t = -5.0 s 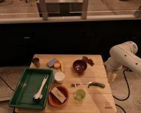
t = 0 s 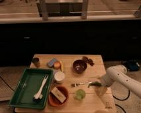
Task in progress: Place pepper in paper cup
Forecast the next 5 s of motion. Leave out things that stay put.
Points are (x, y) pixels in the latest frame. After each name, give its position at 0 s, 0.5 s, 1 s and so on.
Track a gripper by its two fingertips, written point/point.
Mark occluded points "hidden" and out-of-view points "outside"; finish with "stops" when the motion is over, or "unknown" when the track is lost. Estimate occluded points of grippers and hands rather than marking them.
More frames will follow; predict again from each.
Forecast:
robot's right gripper: (101, 94)/(98, 80) (101, 95)/(99, 81) (101, 96)/(99, 81) (102, 96)/(99, 82) (102, 96)/(100, 82) (103, 97)/(100, 83) (103, 97)/(100, 83) (103, 97)/(100, 83) (103, 97)/(100, 83) (100, 96)/(96, 82) (98, 92)/(95, 84)

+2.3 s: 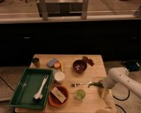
green pepper: (97, 85) (97, 85) (97, 85) (97, 85) (97, 85) (97, 85) (98, 88) (97, 88) (95, 87) (93, 85) (91, 84)
robot's right gripper: (103, 97)/(100, 83) (103, 97)/(100, 83) (103, 97)/(100, 83) (103, 97)/(100, 83) (102, 97)/(99, 83) (98, 94)/(95, 83) (97, 89)/(96, 86) (98, 88)/(98, 87) (98, 85)/(98, 84) (95, 81)/(95, 80) (88, 78)/(88, 77)

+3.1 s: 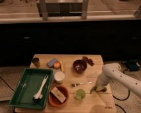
green pepper: (98, 89) (96, 88) (94, 86) (93, 85) (91, 83) (89, 82) (87, 80) (85, 79) (83, 77) (81, 76) (80, 75)
robot's right gripper: (97, 89)/(96, 87) (98, 88)/(98, 87) (98, 84)/(97, 83) (94, 80)/(93, 79) (87, 78)/(87, 77) (85, 79)/(84, 77) (82, 80)/(81, 76) (82, 82)/(78, 71) (82, 83)/(77, 69) (82, 82)/(77, 69) (83, 81)/(79, 68)

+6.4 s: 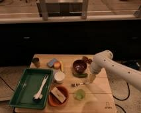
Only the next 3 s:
dark purple bowl: (80, 67) (80, 67) (77, 66) (75, 65) stops
robot's right gripper: (90, 82)/(89, 68) (89, 83)/(88, 70) (86, 83)/(84, 71) (82, 82)/(80, 73) (82, 79)/(81, 77) (82, 78)/(82, 78) (81, 75)/(81, 74)

